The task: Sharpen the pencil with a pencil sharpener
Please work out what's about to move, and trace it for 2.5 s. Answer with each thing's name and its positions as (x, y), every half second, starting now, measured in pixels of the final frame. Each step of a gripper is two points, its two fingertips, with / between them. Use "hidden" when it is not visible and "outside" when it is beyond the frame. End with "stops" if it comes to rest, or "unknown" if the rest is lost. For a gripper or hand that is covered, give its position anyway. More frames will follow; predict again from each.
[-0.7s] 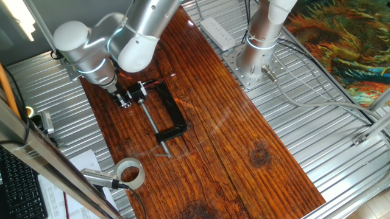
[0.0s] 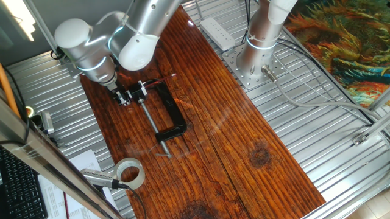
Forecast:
gripper: (127, 103)/(127, 102) (127, 102)/(126, 101) (127, 104)/(124, 99) (122, 102)/(119, 97) (116, 96)/(116, 95) (114, 91)/(114, 91)

